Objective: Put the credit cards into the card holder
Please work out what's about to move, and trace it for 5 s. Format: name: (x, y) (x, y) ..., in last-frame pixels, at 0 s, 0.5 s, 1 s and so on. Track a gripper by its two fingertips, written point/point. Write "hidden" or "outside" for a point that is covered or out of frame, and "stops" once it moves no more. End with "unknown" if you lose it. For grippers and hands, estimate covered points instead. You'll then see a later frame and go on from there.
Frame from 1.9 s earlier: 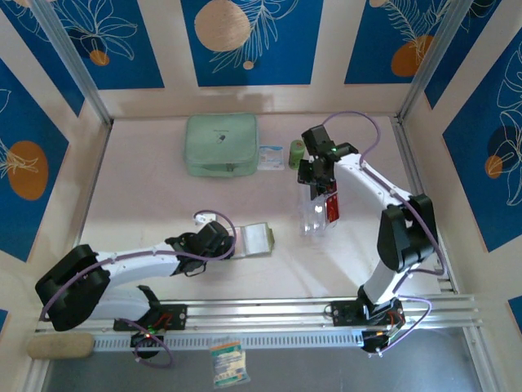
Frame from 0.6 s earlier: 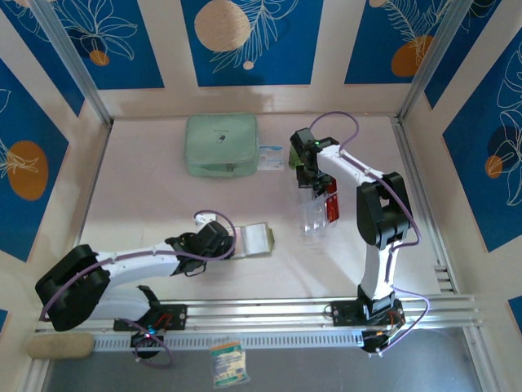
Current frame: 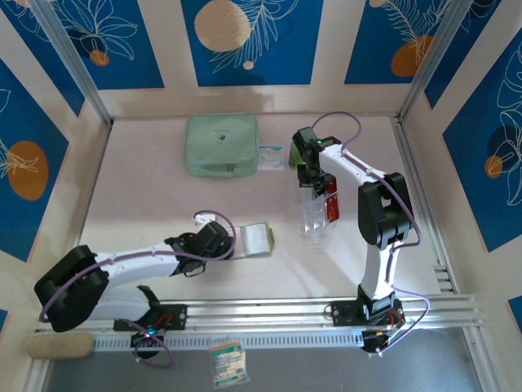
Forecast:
black credit card: (314, 190) (300, 184) (283, 190) (260, 227) (250, 231) (248, 233) (247, 233) (247, 234) (247, 234) (249, 232) (252, 229)
robot's right gripper: (314, 184)/(316, 184) (314, 180)/(314, 180) (284, 184)/(284, 184) (263, 228)/(263, 228) (254, 226)/(254, 226) (252, 229)/(252, 229) (252, 230)/(252, 230) (251, 230)/(252, 230) (250, 231)/(250, 231) (251, 231)/(251, 231) (255, 226)/(255, 226)

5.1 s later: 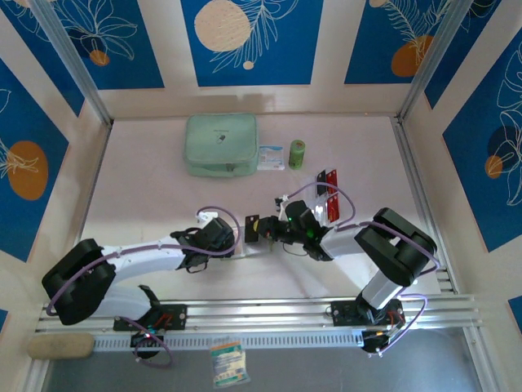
black credit card: (252, 229) (250, 233) (249, 234) (248, 234) (248, 234) (247, 234) (247, 234) (246, 235) (245, 234) (245, 238) (246, 240)
robot's right gripper: (256, 225)/(256, 225) (254, 228)/(254, 229) (253, 230)/(253, 230) (252, 230)/(252, 230) (251, 231)/(251, 231) (251, 230)/(251, 230) (251, 230)/(251, 230) (250, 231)/(250, 231) (250, 230)/(250, 231) (250, 234)/(250, 234) (251, 236)/(251, 236)

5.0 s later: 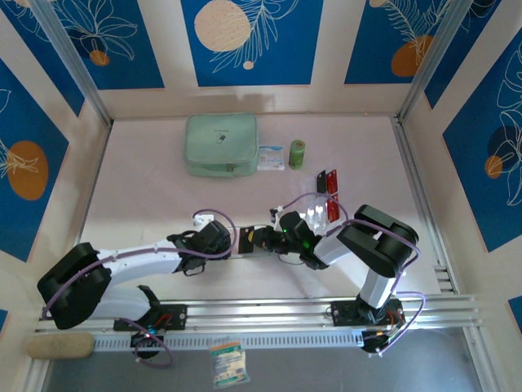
black credit card: (246, 240) (245, 239) (245, 238) (245, 239) (244, 240) (242, 241) (242, 241) (242, 241) (240, 242) (235, 241) (233, 241)
robot's left gripper: (196, 244)/(222, 244) (196, 244)/(222, 244) (196, 244)/(222, 244) (196, 244)/(222, 244) (196, 244)/(222, 244) (196, 244)/(222, 244) (196, 244)/(222, 244) (197, 244)/(223, 244) (197, 244)/(223, 244) (195, 244)/(221, 243) (185, 247)/(212, 245)
robot's right gripper: (251, 236)/(251, 236) (251, 235)/(251, 236) (250, 235)/(250, 235) (250, 236)/(250, 236) (250, 238)/(250, 238) (249, 238)/(249, 238) (241, 235)/(247, 238) (249, 232)/(256, 235) (247, 237)/(250, 238) (239, 237)/(241, 237) (242, 238)/(244, 238)

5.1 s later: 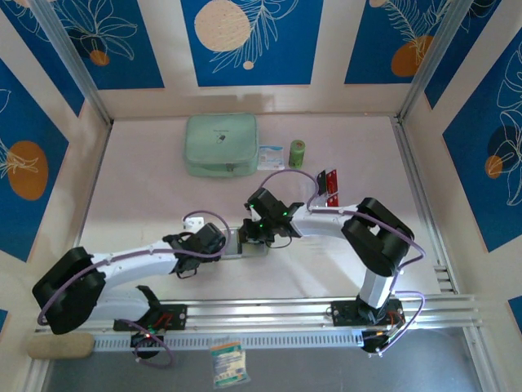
robot's left gripper: (184, 248)/(211, 246) (186, 247)/(212, 246) (186, 244)/(213, 242) (182, 245)/(210, 244) (182, 246)/(209, 245) (183, 246)/(210, 244) (183, 242)/(210, 239) (184, 238)/(213, 235) (193, 232)/(221, 228) (209, 234)/(235, 231) (212, 232)/(238, 229)
robot's right gripper: (242, 239)/(243, 239) (238, 241)/(239, 241) (237, 236)/(238, 236) (244, 241)/(244, 241) (242, 242)/(242, 242) (239, 243)/(239, 243) (243, 230)/(244, 230) (244, 229)/(244, 229) (263, 230)/(276, 230) stops

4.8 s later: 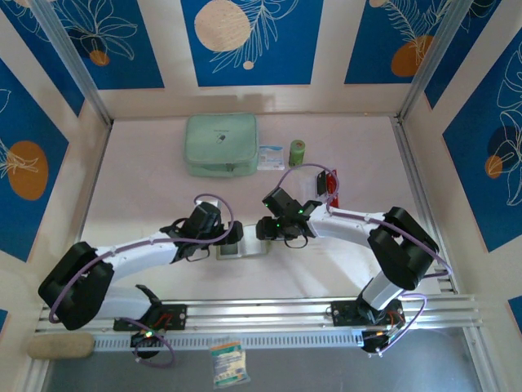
robot's left gripper: (212, 232)/(237, 229) (213, 231)/(239, 229) (213, 231)/(238, 228) (212, 231)/(237, 228) (212, 232)/(238, 228) (214, 231)/(239, 227) (221, 230)/(245, 226) (229, 220)/(251, 215) (232, 221)/(253, 215) (233, 221)/(253, 214) (244, 219)/(265, 215)
robot's right gripper: (263, 233)/(276, 232) (265, 236)/(278, 235) (266, 235)/(269, 235) (262, 240)/(262, 240) (263, 241)/(263, 241) (262, 241)/(263, 241) (261, 242)/(261, 242) (261, 242)/(261, 242) (264, 227)/(267, 228) (265, 233)/(277, 234) (274, 232)/(274, 232)

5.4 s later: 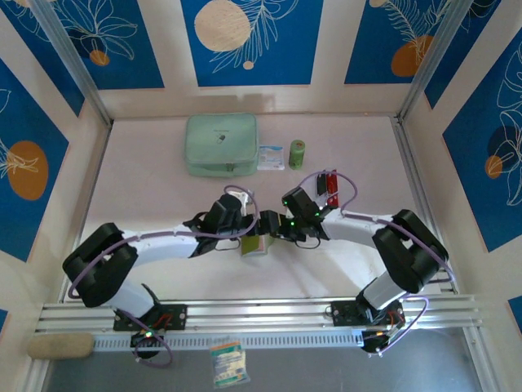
robot's left gripper: (257, 224)/(278, 220) (270, 220)/(288, 218) (239, 205)/(261, 202) (207, 224)/(232, 219) (188, 230)/(215, 221) (196, 227)/(224, 222) (215, 226)/(242, 225) (221, 229)/(248, 232) (220, 230)/(247, 233) (227, 228)/(254, 231) (226, 232)/(253, 235)
robot's right gripper: (274, 232)/(279, 233) (284, 229)/(289, 231) (289, 226)/(293, 228) (268, 226)/(271, 227) (232, 224)/(234, 224) (260, 240)/(261, 240) (261, 241)/(262, 241) (262, 239)/(264, 239) (264, 242)/(265, 242) (264, 242)/(265, 242) (277, 229)/(277, 229)

